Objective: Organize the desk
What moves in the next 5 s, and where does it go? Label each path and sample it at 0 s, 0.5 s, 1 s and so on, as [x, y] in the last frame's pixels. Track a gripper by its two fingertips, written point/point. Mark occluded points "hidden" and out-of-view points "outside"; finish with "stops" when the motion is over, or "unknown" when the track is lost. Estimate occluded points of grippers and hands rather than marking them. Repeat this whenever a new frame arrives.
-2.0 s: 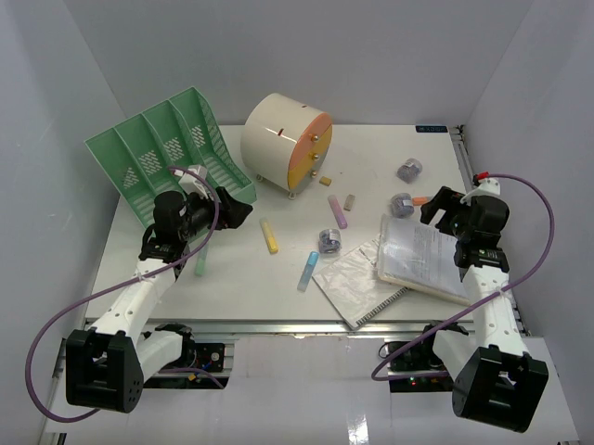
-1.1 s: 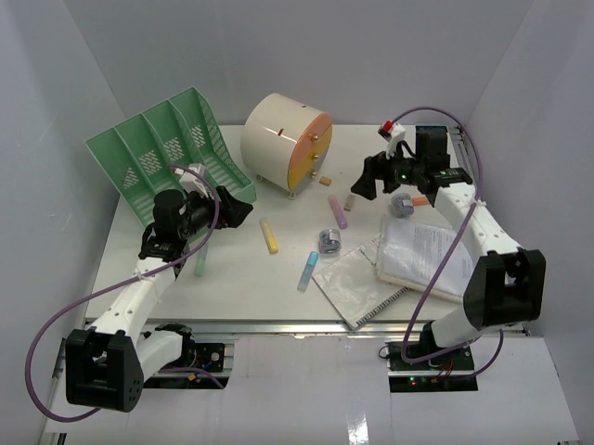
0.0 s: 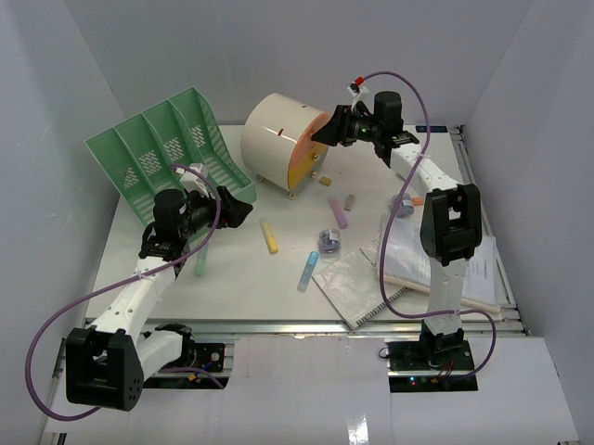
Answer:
orange drawer: [300, 135] [300, 135] [301, 136] [322, 146] stops
robot's right gripper: [311, 137]/[320, 136] [311, 138]/[315, 138] [314, 139]/[317, 139] [337, 151]/[341, 150] [341, 154]/[344, 153] [344, 152]/[350, 152] [346, 158]/[359, 156] [362, 184]/[378, 180] [350, 210]/[367, 209] [344, 203]/[361, 205] [344, 201]/[358, 203]

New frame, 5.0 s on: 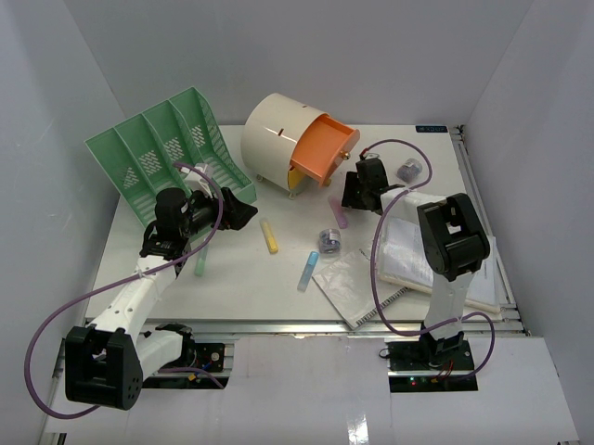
grey eraser: hidden [356, 204] [361, 181] [348, 139] [332, 126] [329, 138] [327, 149] stops
robot's right gripper: [344, 201]/[358, 203] [355, 204]/[361, 204] [367, 190]/[372, 189] [355, 134]/[359, 129] [324, 134]/[332, 125] [326, 131]/[343, 113] [366, 188]/[379, 171] [350, 186]/[358, 186] [334, 183]/[342, 185] [324, 180]/[334, 182] [324, 177]/[336, 177]

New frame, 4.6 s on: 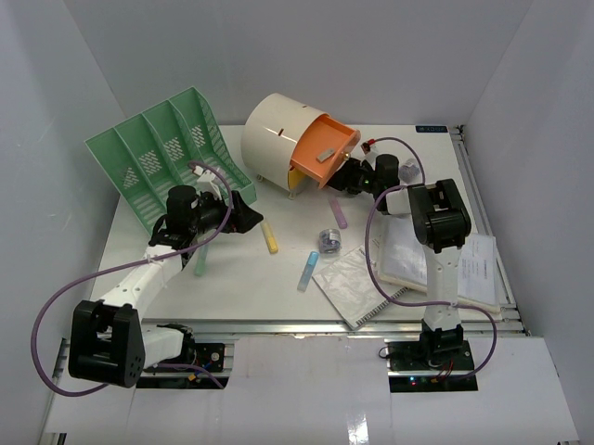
grey eraser: [326, 155] [324, 151] [323, 148] [322, 144] stops
robot's right gripper: [324, 180]/[334, 182] [324, 177]/[336, 177] [320, 176]/[332, 176] [319, 177]/[329, 176] [319, 186]/[327, 185] [321, 187]/[328, 186] [325, 187]/[326, 187] [334, 189]/[334, 189] [334, 190]/[343, 190] [316, 187]/[330, 187] [316, 179]/[331, 181]

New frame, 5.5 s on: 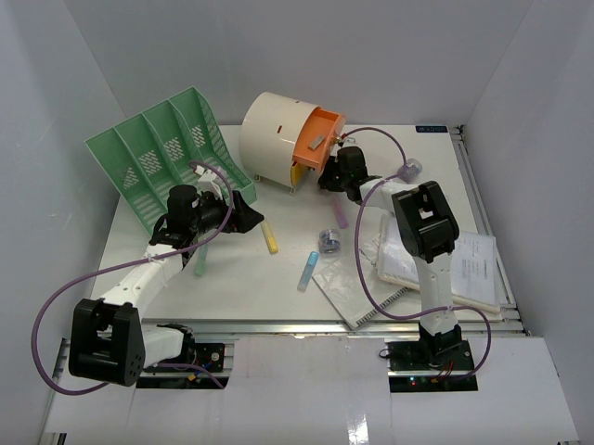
robot's right gripper: [320, 181]/[327, 182] [322, 182]/[327, 182] [344, 186]/[349, 187] [345, 186]/[356, 188] [338, 187]/[350, 189] [334, 187]/[342, 188] [337, 187]/[343, 187] [341, 185]/[353, 185] [338, 178]/[351, 180] [337, 182]/[347, 183] [345, 186]/[351, 186]

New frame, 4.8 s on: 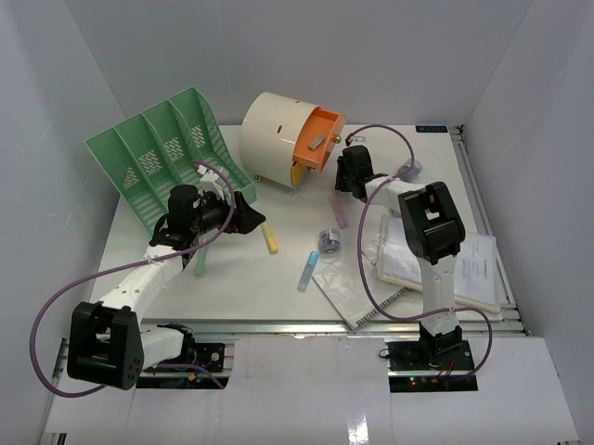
orange drawer: [317, 138] [317, 138] [317, 138] [317, 138] [317, 138] [317, 138] [317, 138] [317, 138] [311, 136] [300, 132] [294, 131]
small tan eraser: hidden hidden [340, 114] [321, 124] hidden hidden hidden hidden [311, 134] hidden hidden
robot's left gripper: [244, 213]/[265, 217] [244, 212]/[264, 216] [244, 211]/[264, 216] [244, 211]/[264, 216] [245, 211]/[265, 217] [303, 193]/[303, 193] [364, 157]/[364, 157] [357, 149]/[357, 149] [324, 149]/[340, 160] [307, 142]/[330, 157] [304, 148]/[329, 164]
robot's right gripper: [339, 182]/[346, 182] [358, 175]/[364, 175] [338, 119]/[343, 115] [318, 132]/[324, 126] [314, 133]/[329, 119] [368, 204]/[371, 199] [391, 203]/[394, 199] stops

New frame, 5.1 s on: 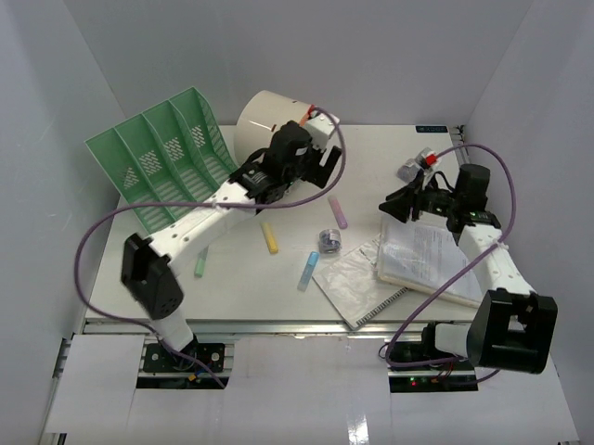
cream round drawer cabinet: [278, 139] [278, 139] [278, 139] [280, 141] [284, 146] [288, 150] stops
orange drawer: [293, 131] [293, 131] [293, 131] [295, 133] [298, 140] [302, 144] stops
yellow drawer: hidden [296, 152] [296, 152] [299, 155] [306, 162] [318, 169] [324, 172] stops
robot's left gripper: [301, 149]/[328, 166] [242, 218]/[269, 226] [237, 228]/[263, 237] [236, 229]/[262, 237] [236, 228]/[262, 237] [238, 230]/[265, 239] [241, 231]/[266, 240] [259, 238]/[281, 252] stops
robot's right gripper: [378, 205]/[385, 197] [317, 170]/[328, 159] [302, 162]/[313, 155] [304, 156]/[308, 153] [321, 174]/[324, 171] [334, 184]/[338, 181] [335, 187]/[346, 178] [349, 228]/[353, 206] [335, 250]/[331, 222] [331, 249]/[327, 225] [330, 246]/[327, 230]

